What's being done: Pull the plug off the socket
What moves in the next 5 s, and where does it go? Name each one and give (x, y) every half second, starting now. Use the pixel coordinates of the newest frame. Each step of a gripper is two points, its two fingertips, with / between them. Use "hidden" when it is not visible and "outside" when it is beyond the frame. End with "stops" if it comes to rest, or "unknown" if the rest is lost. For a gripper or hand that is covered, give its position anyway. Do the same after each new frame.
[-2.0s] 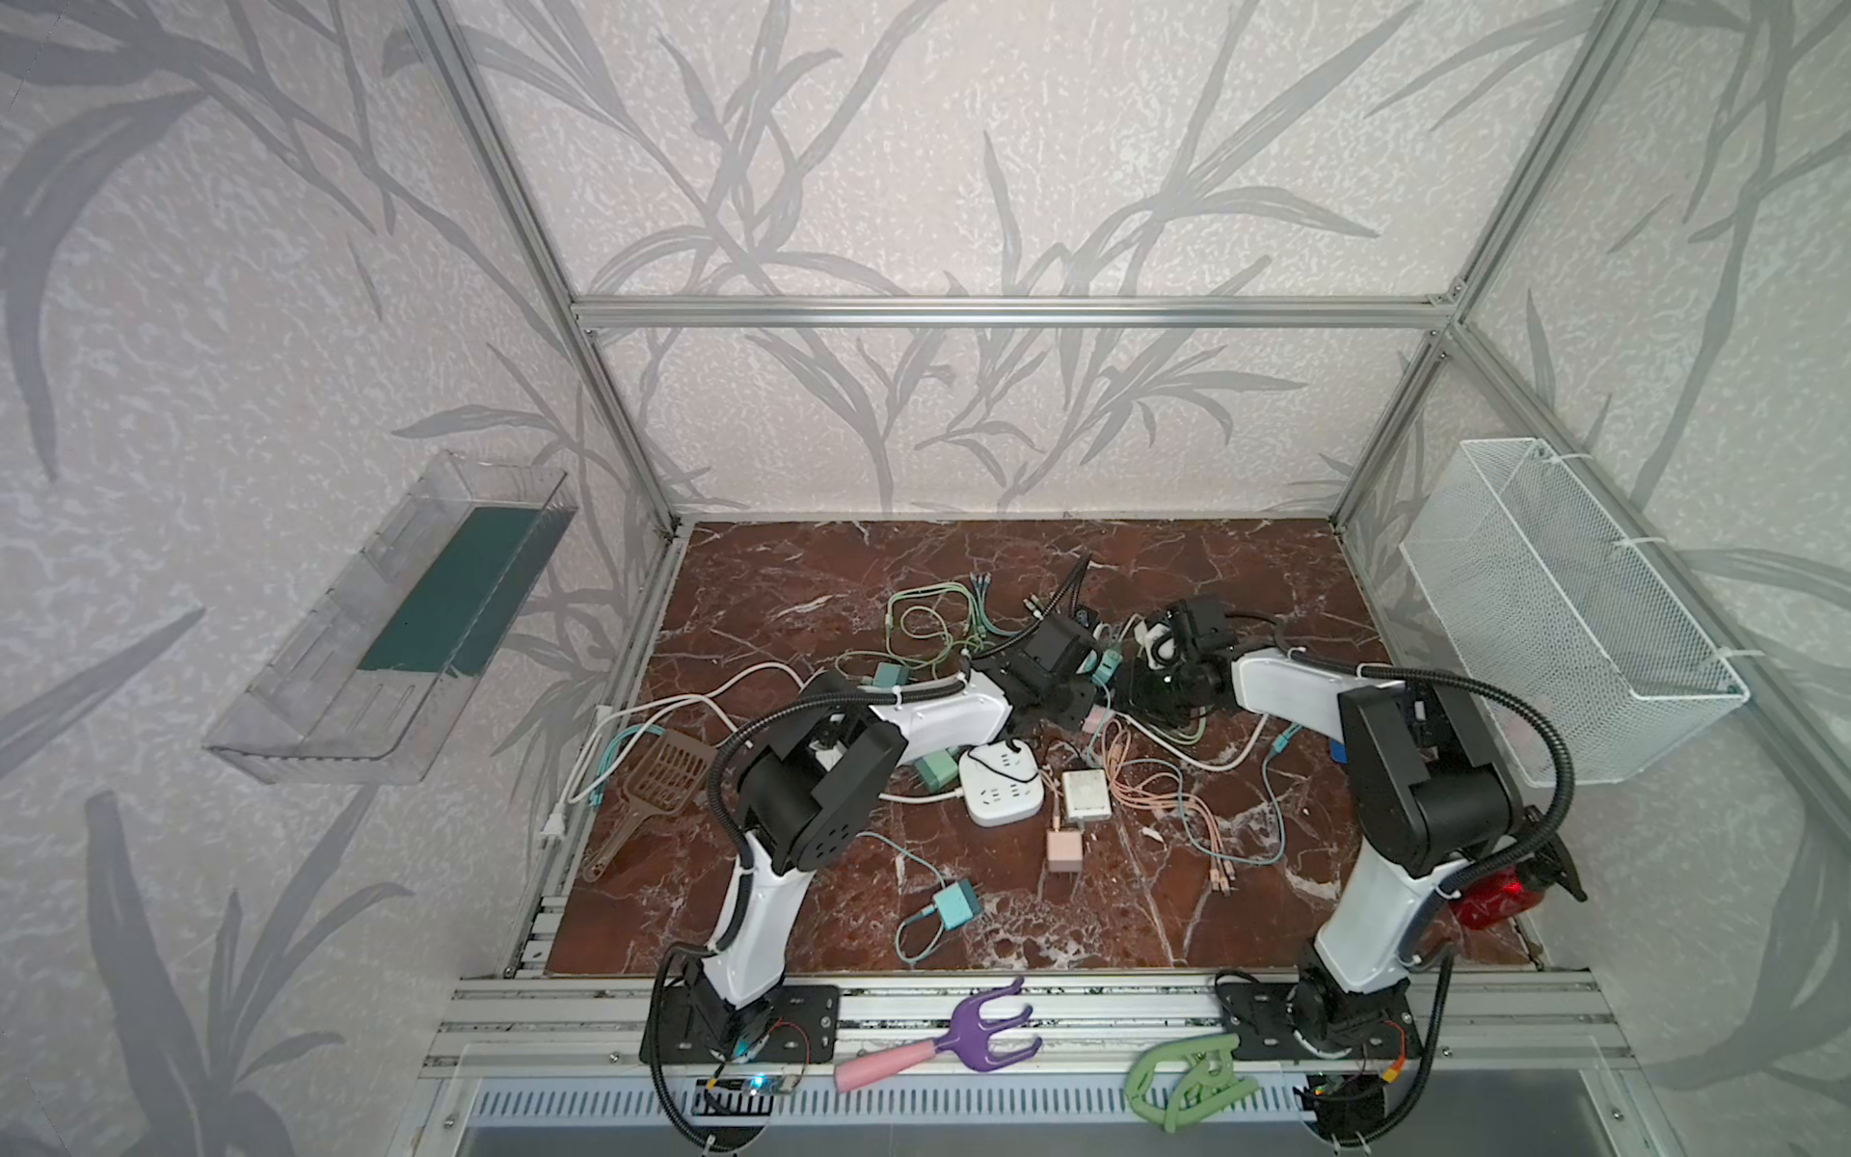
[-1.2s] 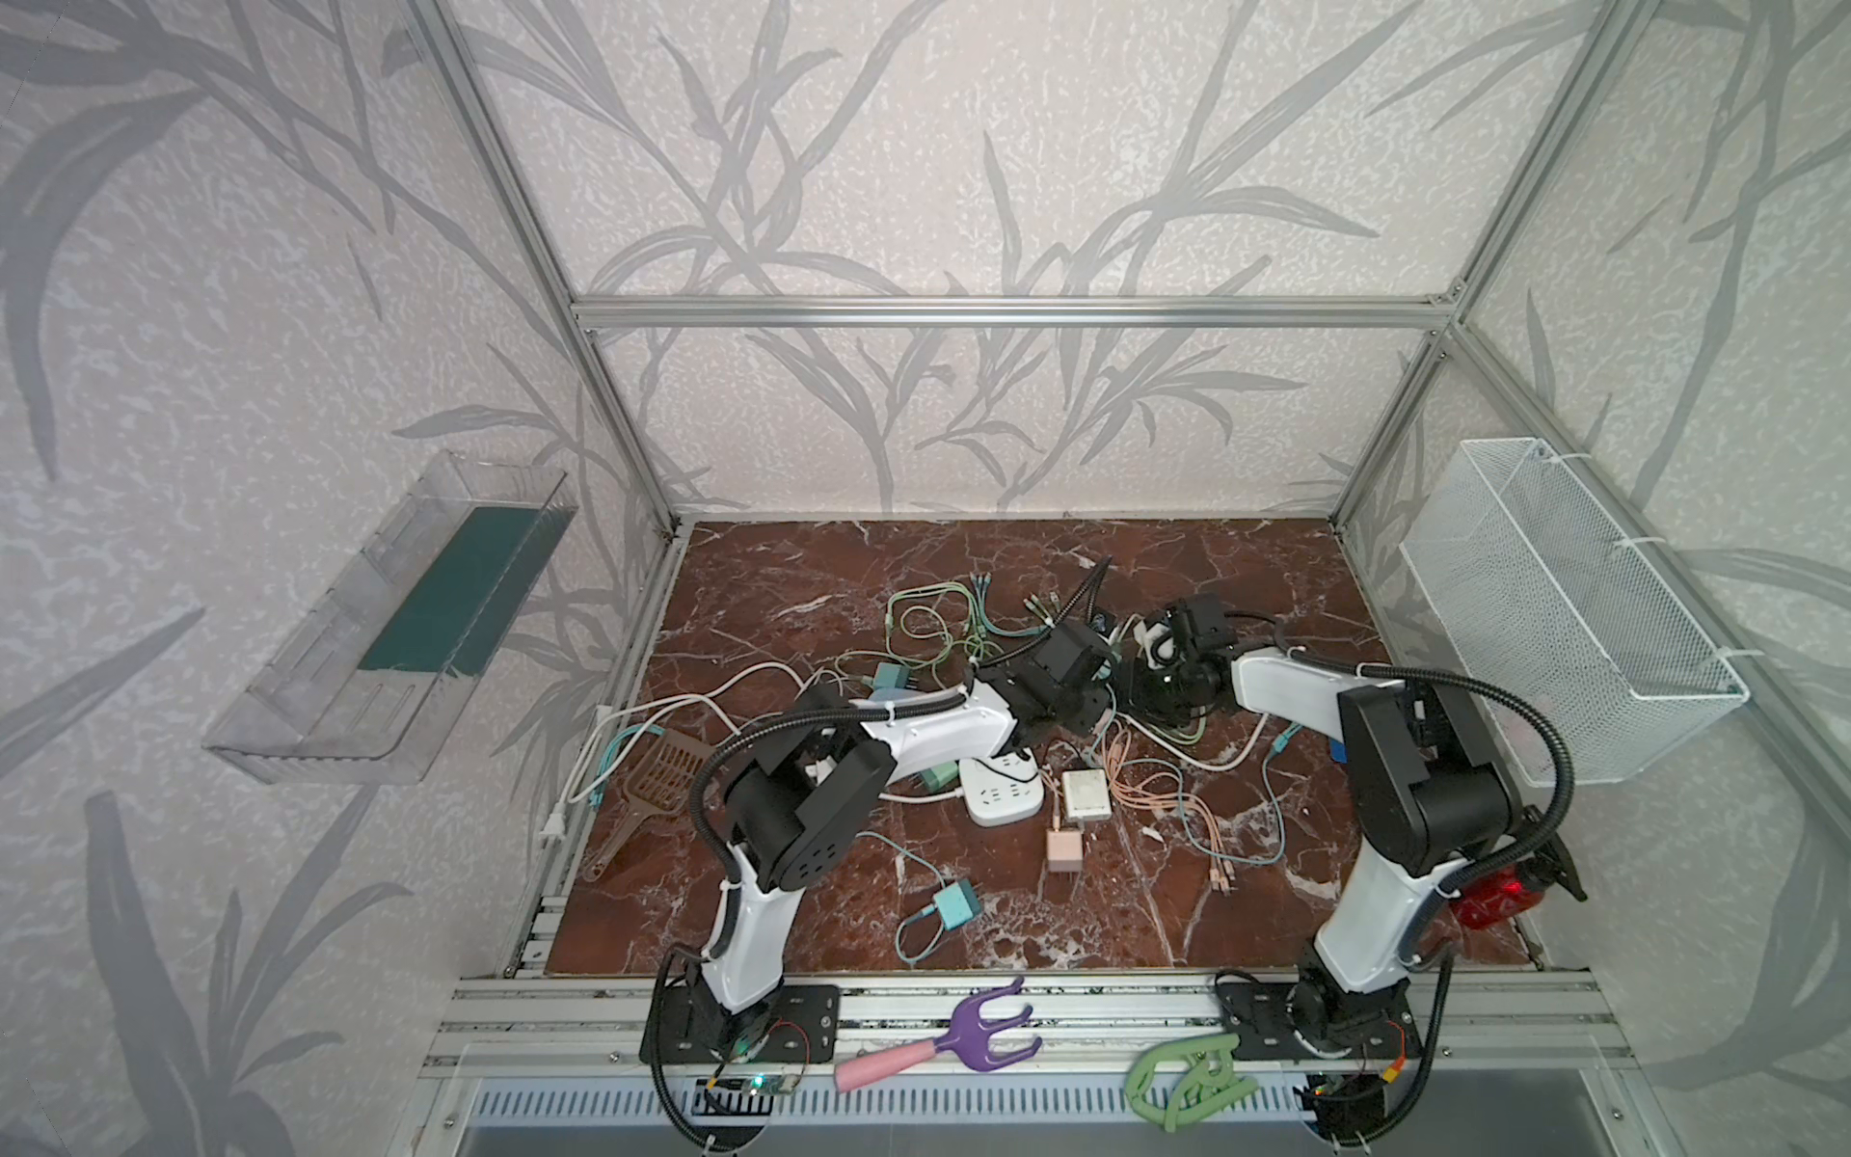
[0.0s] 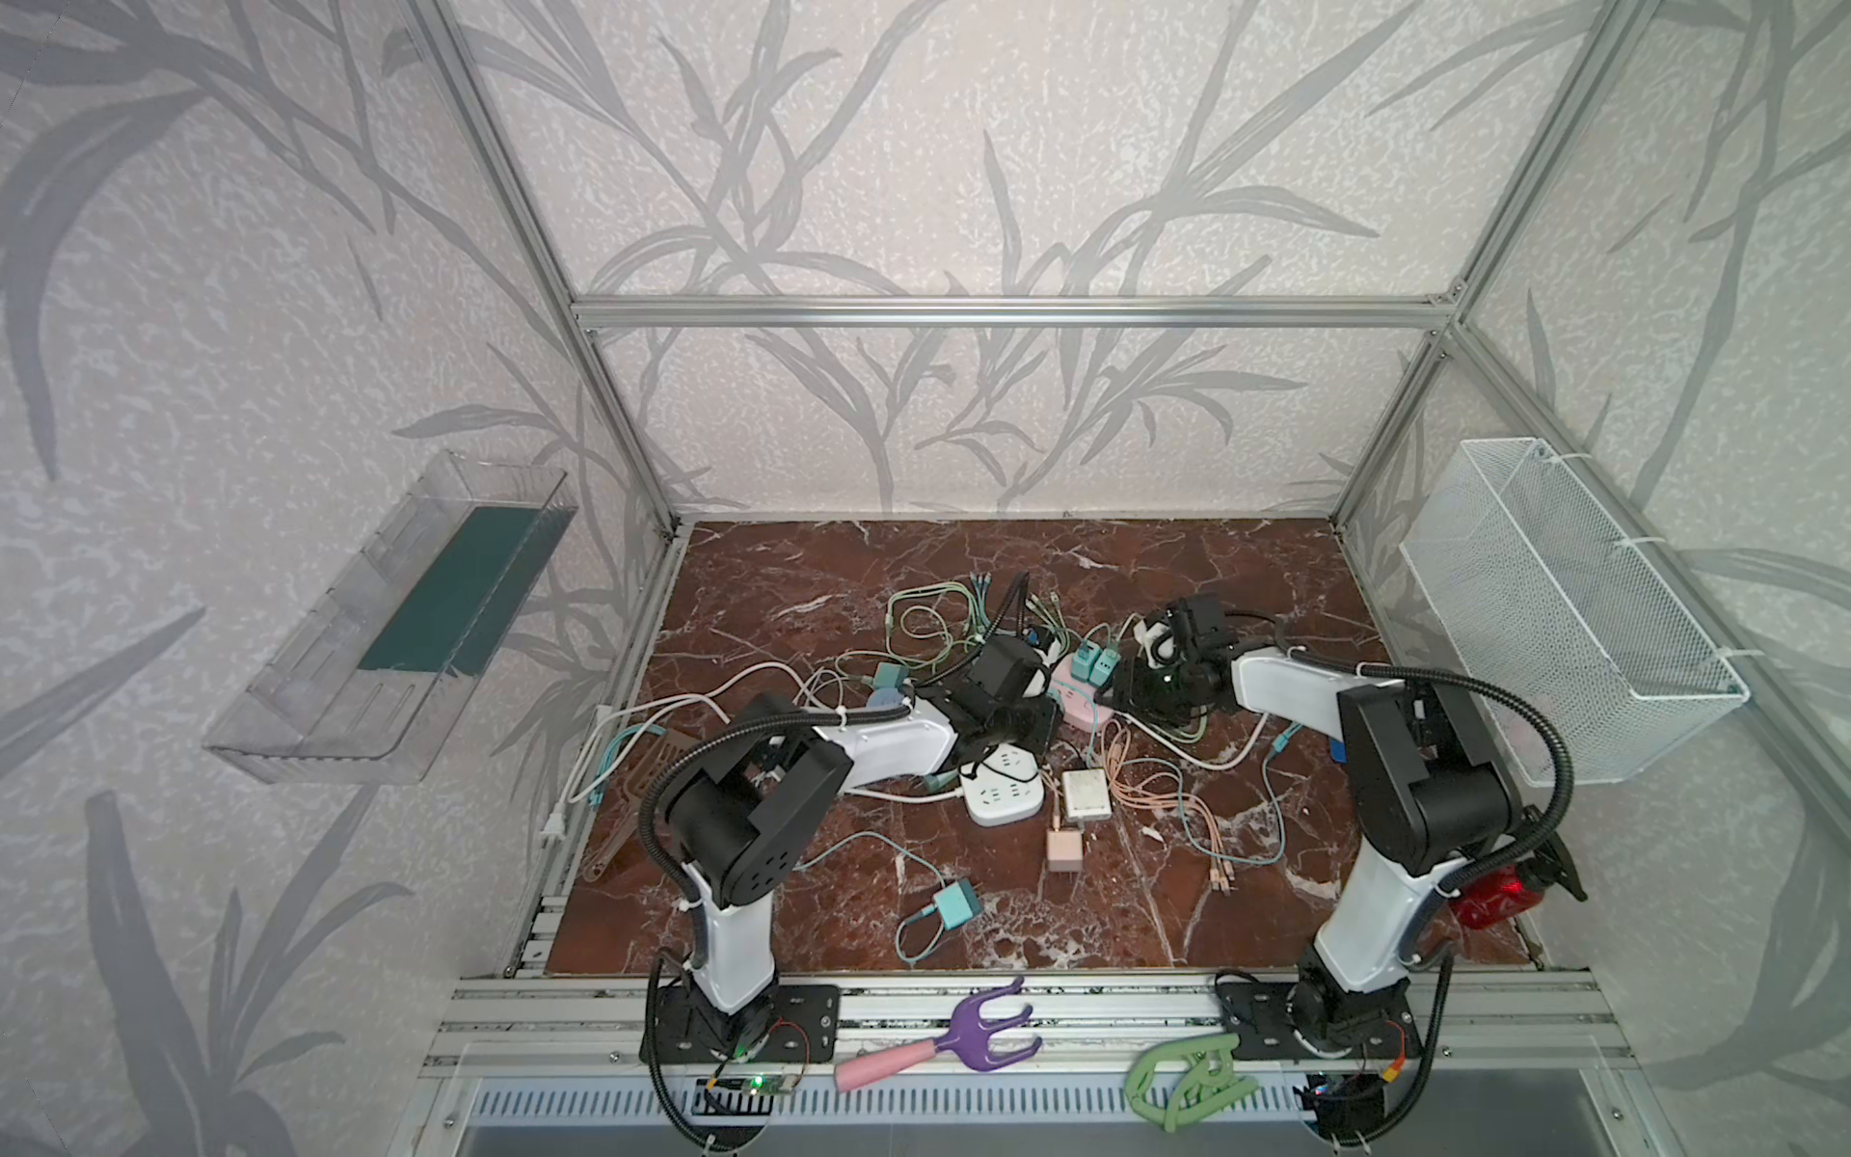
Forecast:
robot's left gripper: (1047, 714)/(1061, 719) (1051, 713)/(1065, 716) (1042, 723)/(1060, 727) (1029, 719)/(1055, 724) (1018, 683)/(1049, 691) (1032, 657)/(1066, 666) (1033, 676)/(1065, 684) (1036, 685)/(1068, 692) stops
robot's right gripper: (1098, 699)/(1127, 710) (1099, 695)/(1132, 705) (1100, 671)/(1136, 674) (1109, 675)/(1147, 665) (1112, 680)/(1147, 658) (1109, 688)/(1139, 662) (1095, 695)/(1122, 668) stops

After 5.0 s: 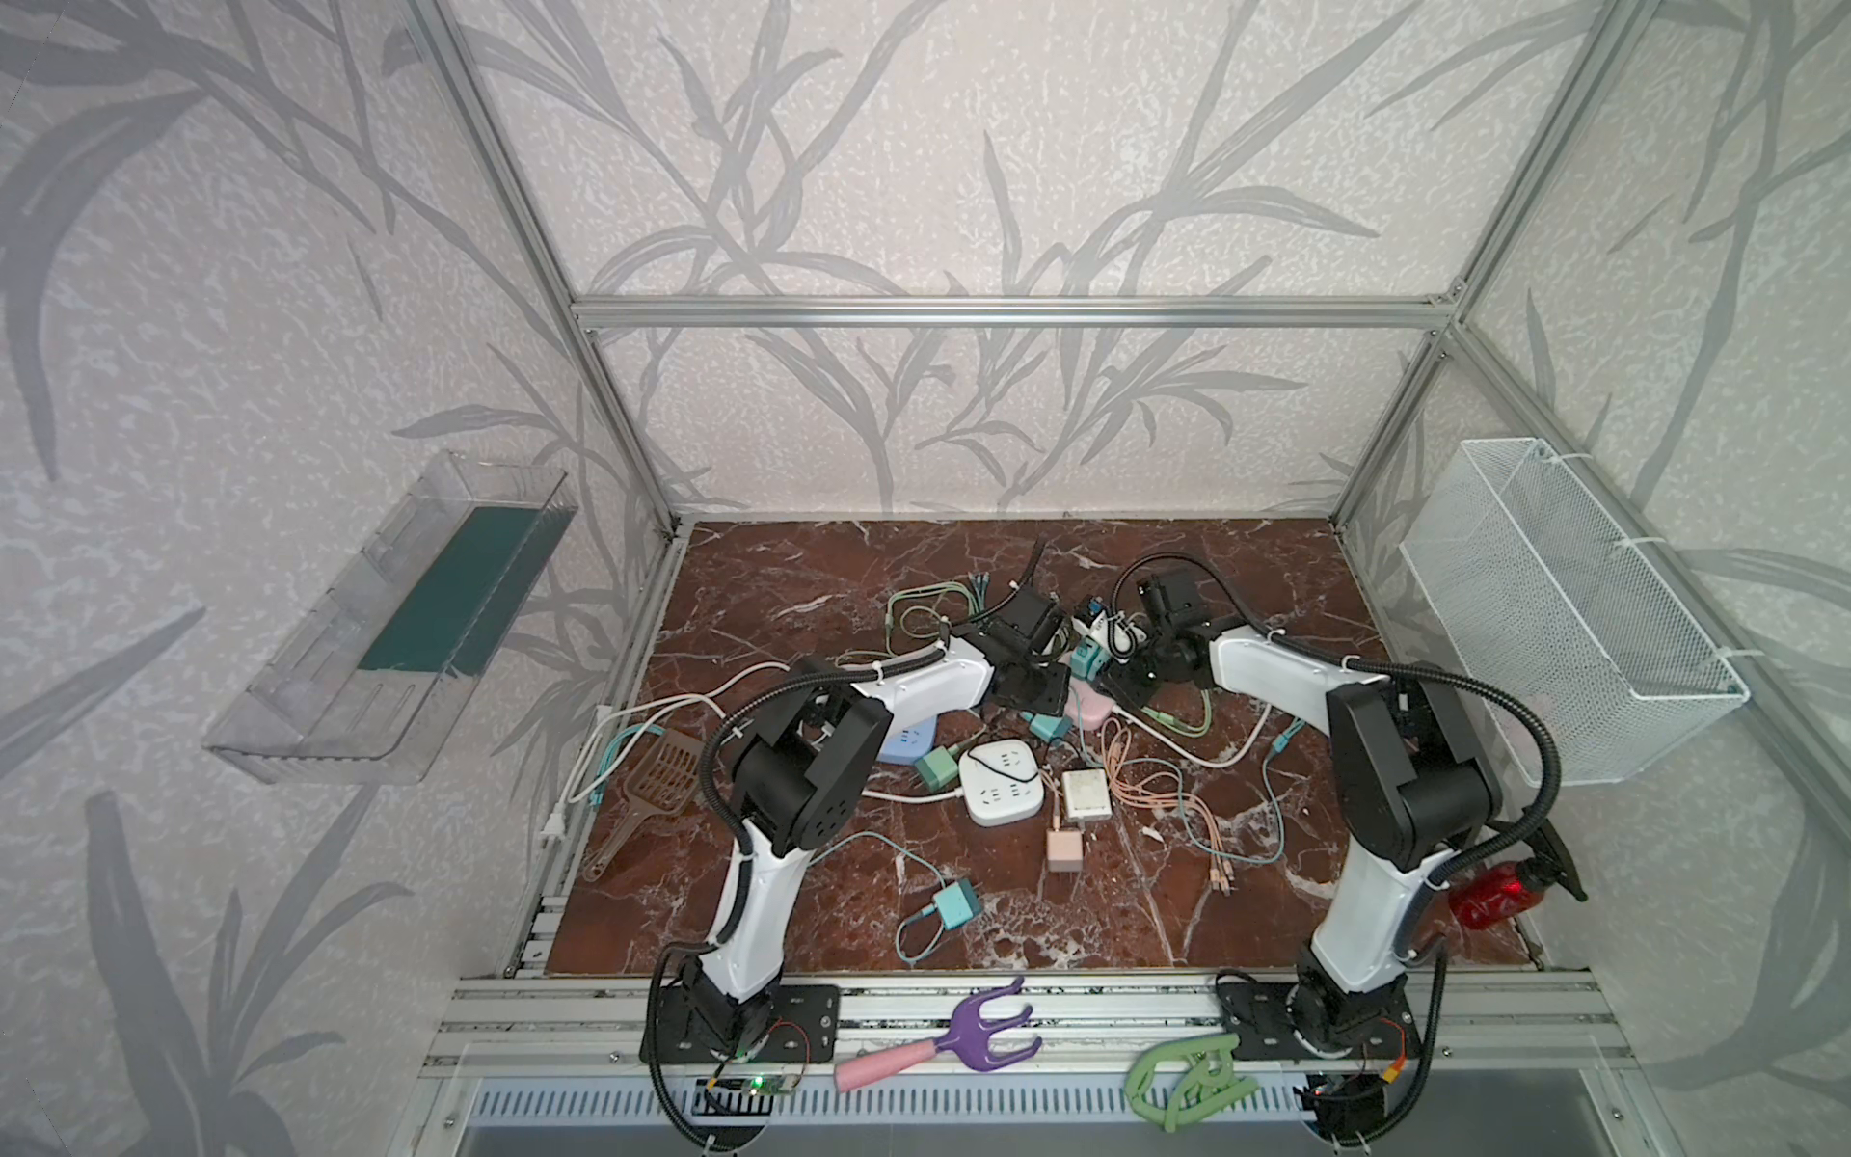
teal plug: (1102, 668) (1102, 668) (1102, 668) (1102, 668) (1102, 668) hidden (1119, 665) (1130, 667) (1142, 672) hidden hidden
robot's right gripper: (1094, 688)/(1112, 667) (1094, 688)/(1112, 666) (1095, 686)/(1112, 666) (1097, 690)/(1115, 669) (1096, 690)/(1114, 668) (1095, 670)/(1113, 649) (1102, 683)/(1122, 665) (1123, 675)/(1145, 663) (1132, 683)/(1154, 673) (1152, 692)/(1175, 682) (1166, 704)/(1190, 693)

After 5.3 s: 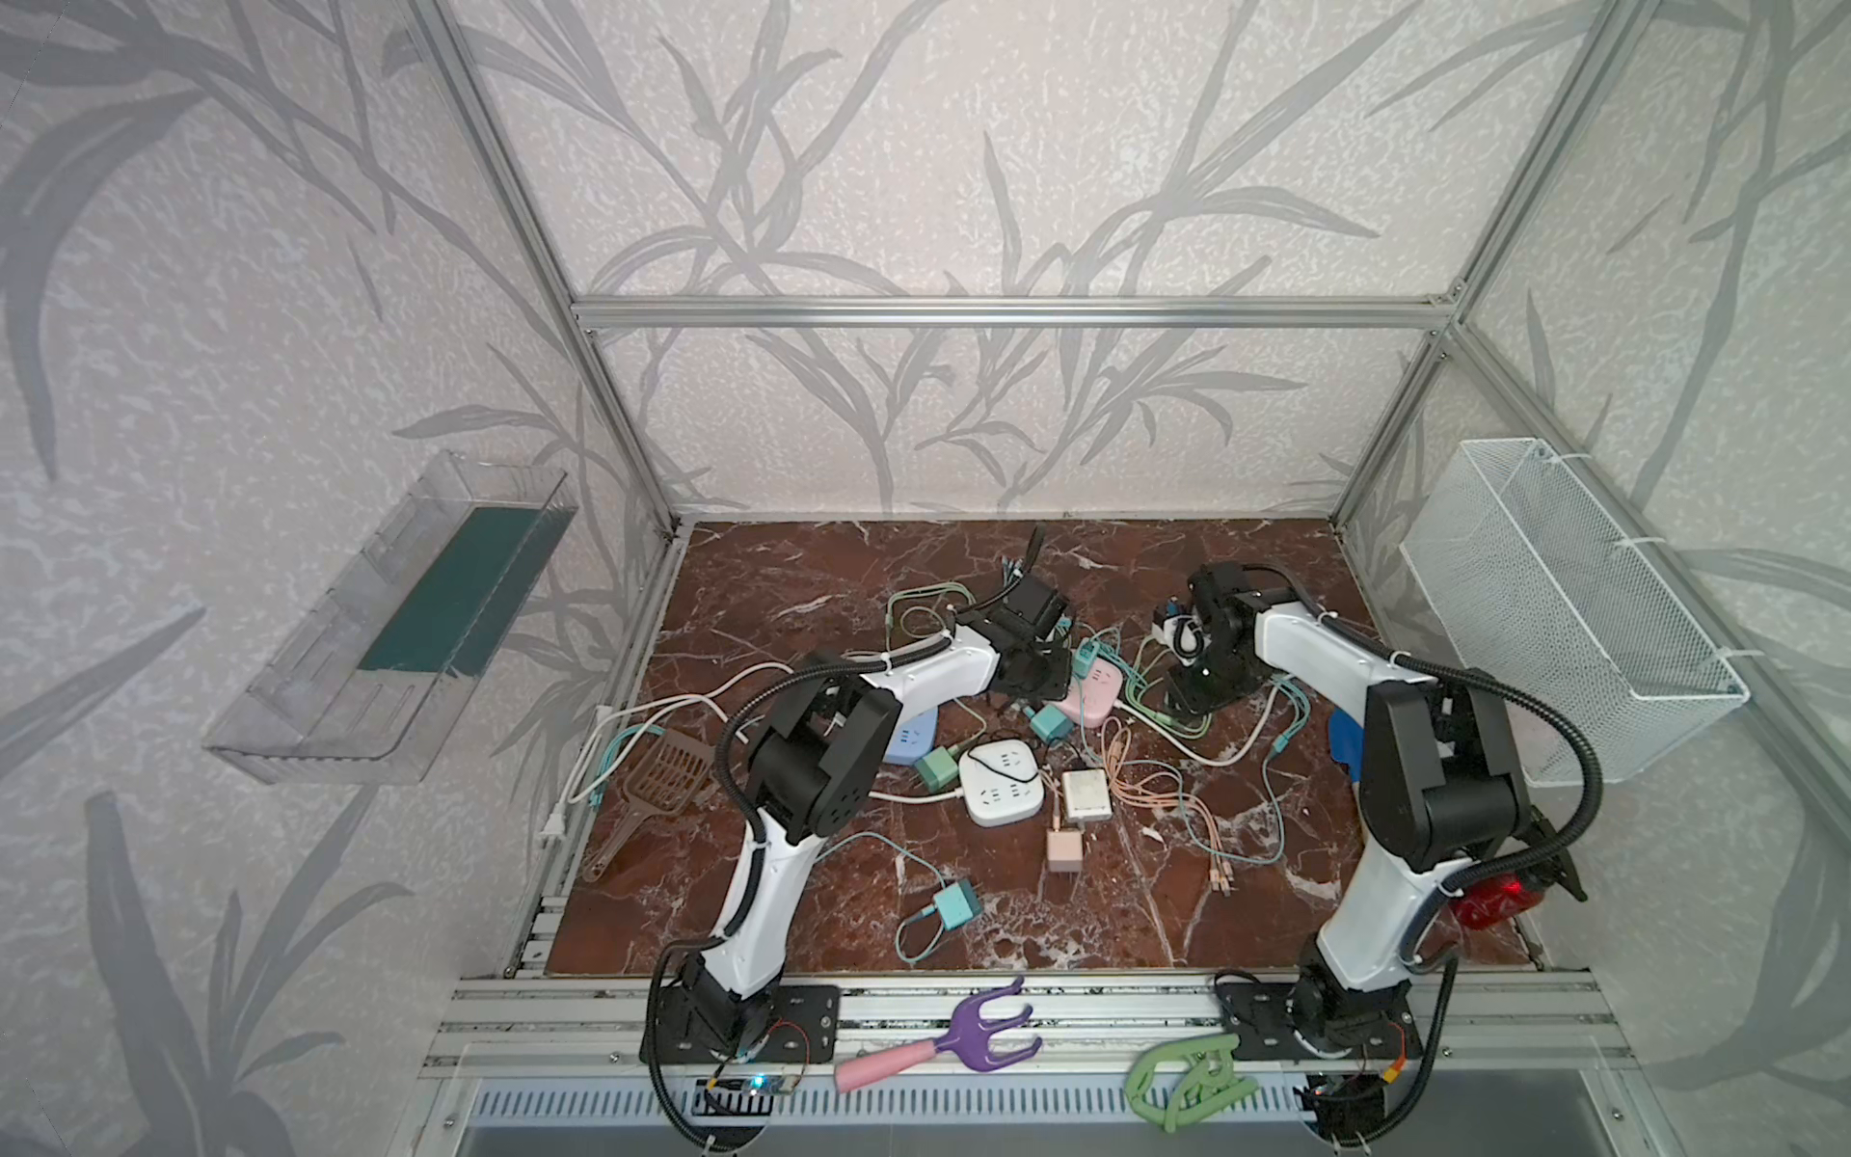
robot's right gripper: (1174, 712)/(1198, 702) (1179, 712)/(1204, 702) (1170, 704)/(1204, 693) (1171, 700)/(1209, 689) (1172, 664)/(1212, 649) (1117, 686)/(1148, 661) (1092, 681)/(1117, 657) (1081, 674)/(1105, 651) (1071, 667)/(1093, 645) stops

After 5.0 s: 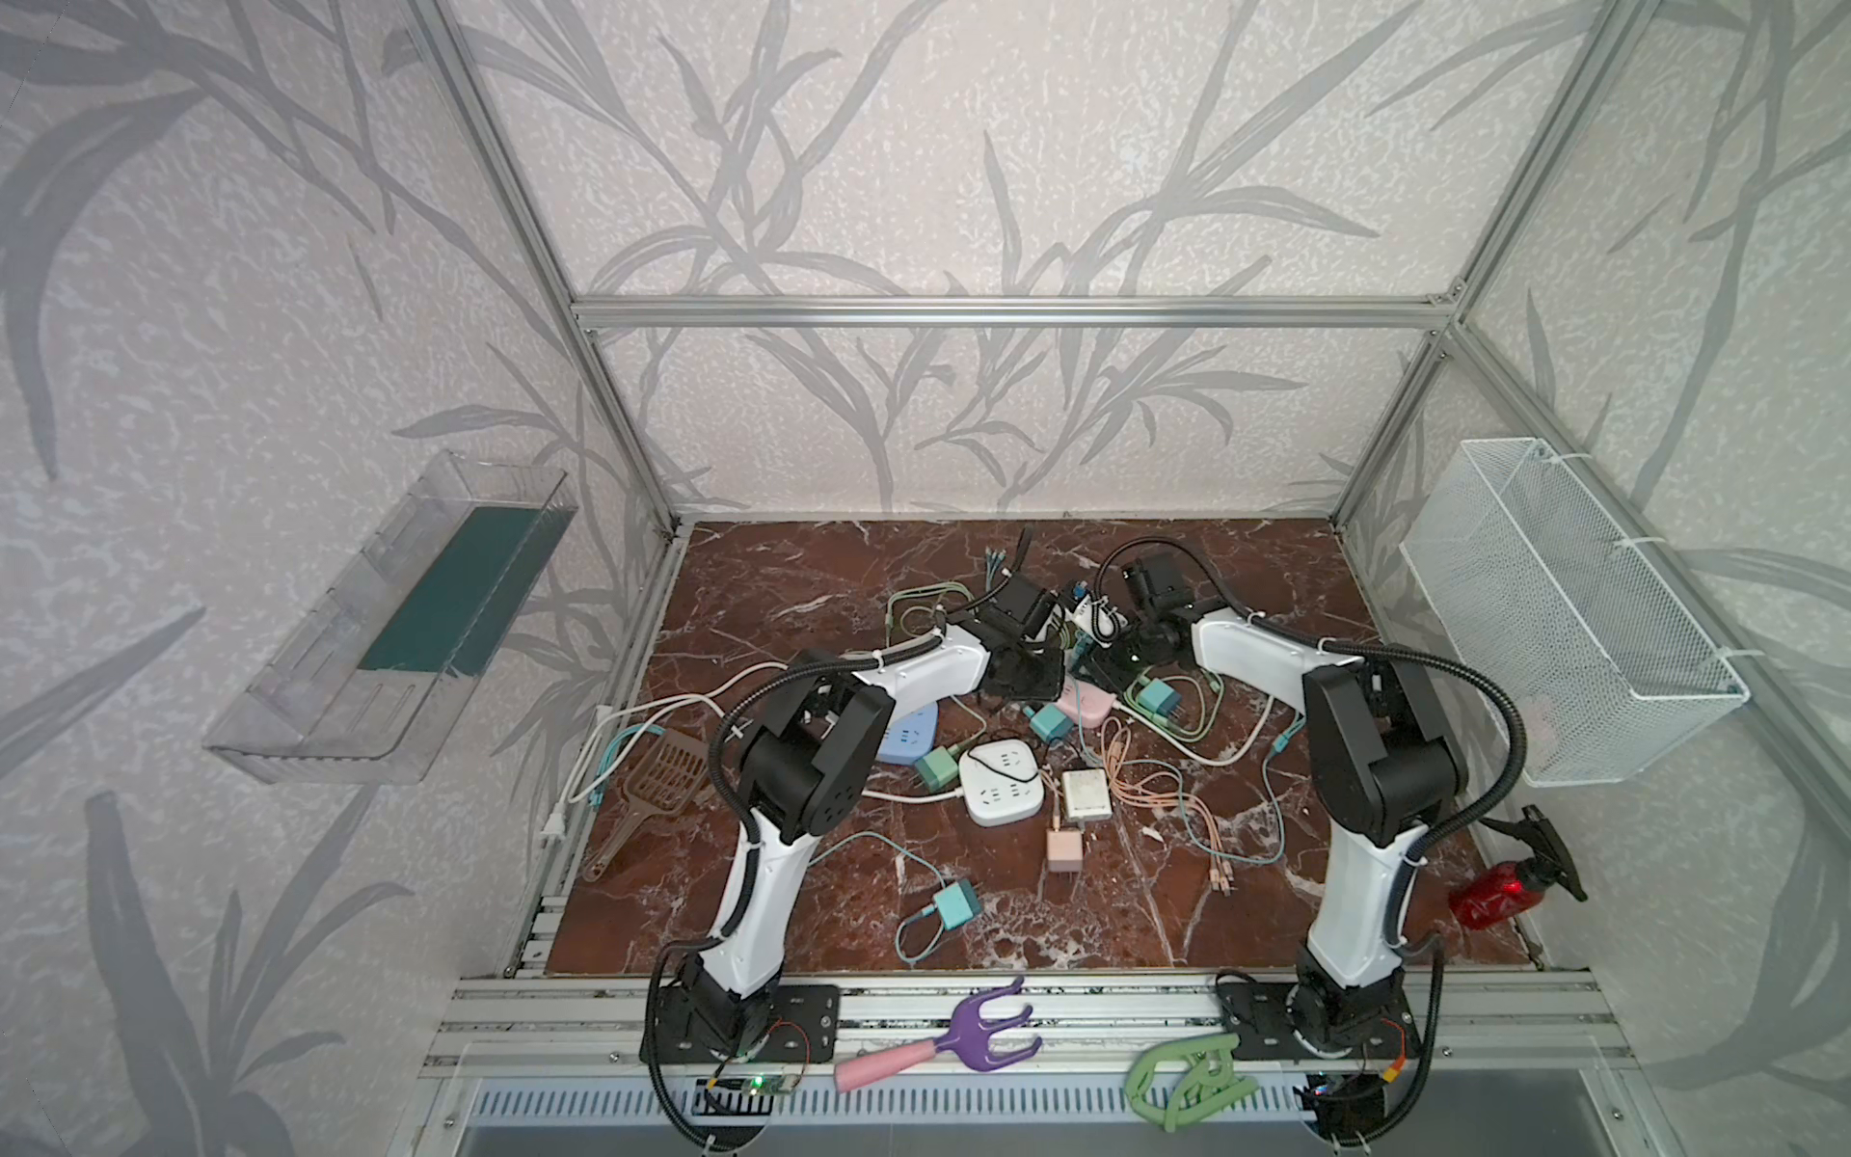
teal plug: (1079, 659) (1076, 662) (1076, 662) (1076, 662) (1076, 662) (1076, 662) (1076, 662) hidden hidden (1111, 639) (1126, 637)
robot's right gripper: (1072, 674)/(1087, 655) (1075, 678)/(1091, 660) (1074, 679)/(1092, 662) (1073, 679)/(1090, 660) (1075, 680)/(1092, 661) (1077, 678)/(1095, 660) (1079, 678)/(1097, 660) (1073, 676)/(1090, 655) (1076, 669)/(1094, 650) (1100, 649)/(1120, 636) (1120, 642)/(1141, 635)

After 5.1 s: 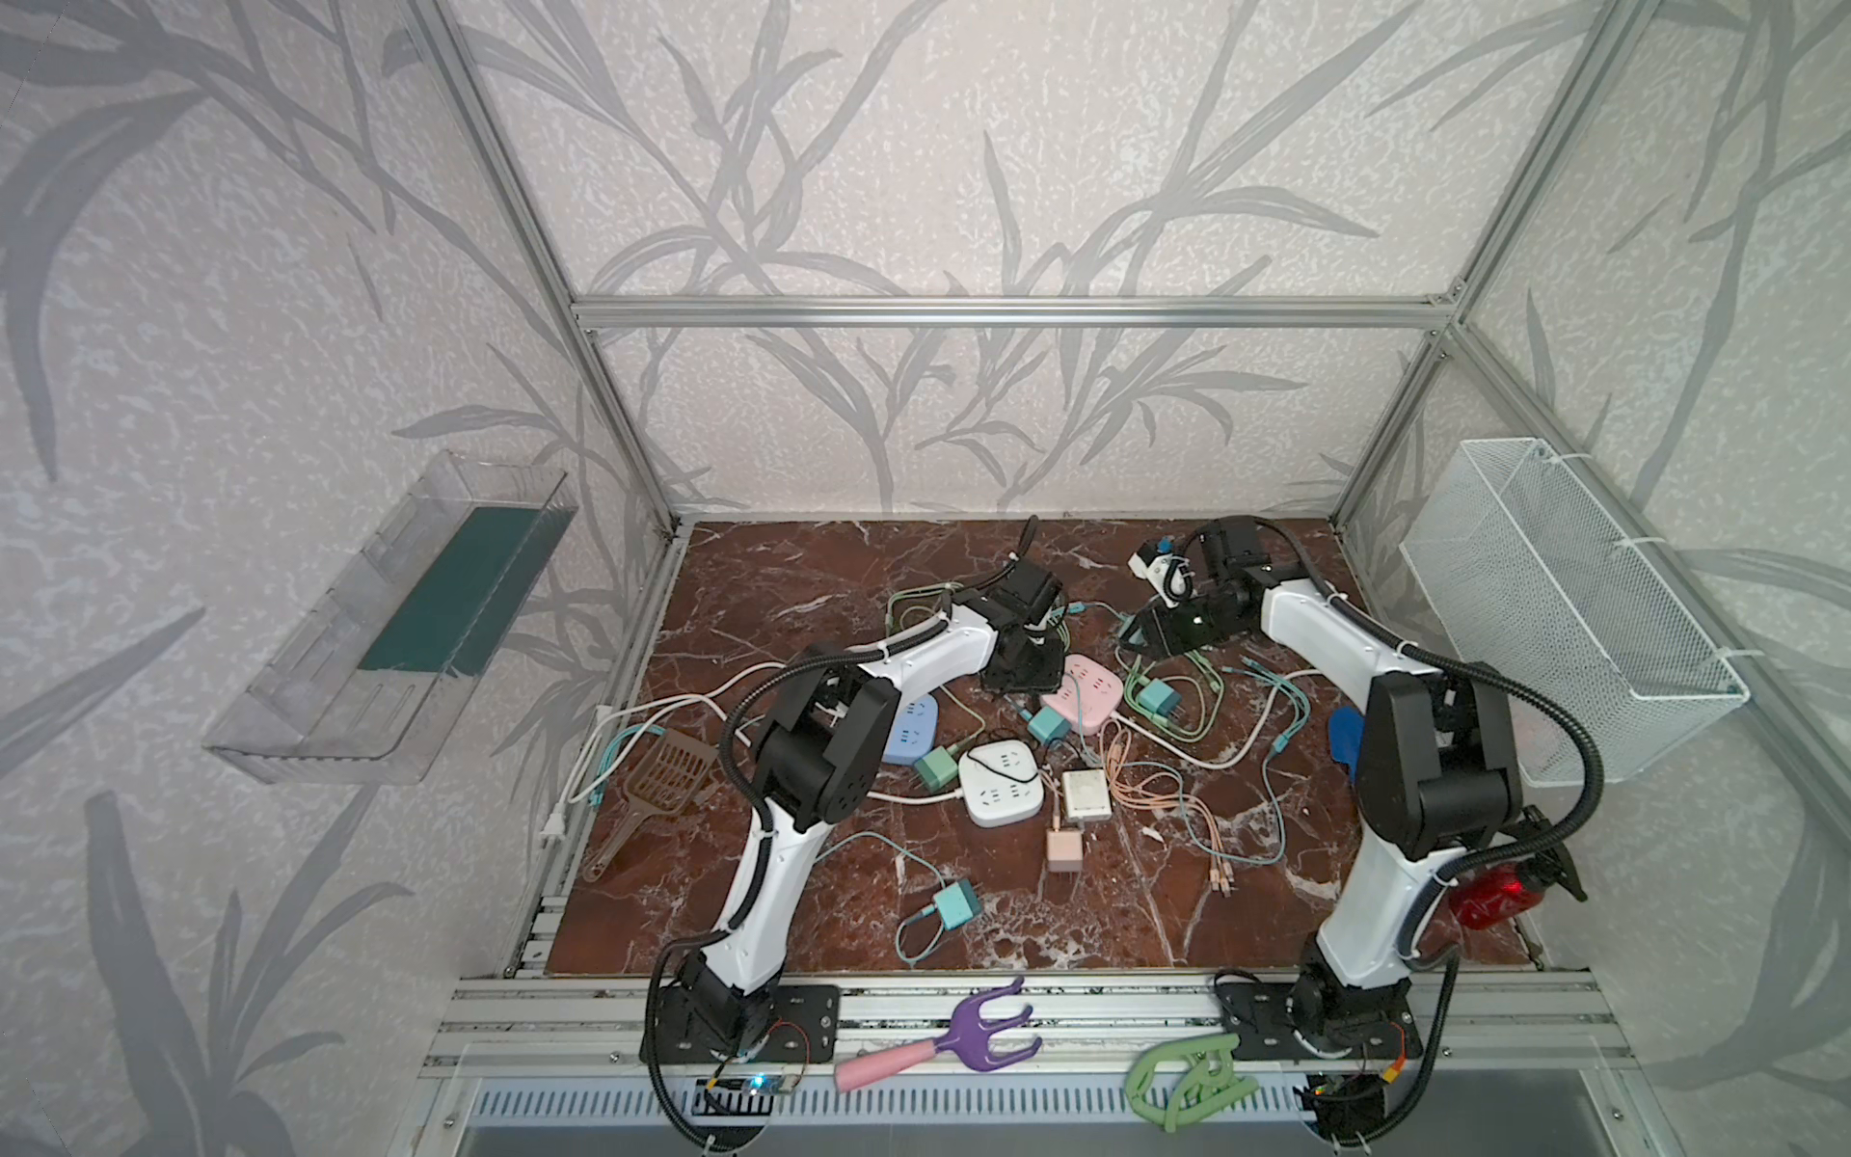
robot's left gripper: (1037, 686)/(1059, 686) (1037, 686)/(1059, 686) (1037, 686)/(1059, 686) (1037, 686)/(1060, 686) (1037, 686)/(1059, 686) (1036, 685)/(1059, 686) (1028, 688)/(1054, 688) (1015, 685)/(1047, 686) (991, 667)/(1042, 670) (933, 643)/(1003, 643) (805, 647)/(883, 638)
robot's right gripper: (1124, 642)/(1144, 636) (1137, 639)/(1157, 639) (1131, 649)/(1151, 651) (1132, 659)/(1153, 662) (1134, 665)/(1156, 669) (1132, 666)/(1164, 672) (1130, 658)/(1172, 666) (1135, 639)/(1180, 645) (1166, 651)/(1219, 644) (1193, 676)/(1262, 666) (1188, 701)/(1255, 693)

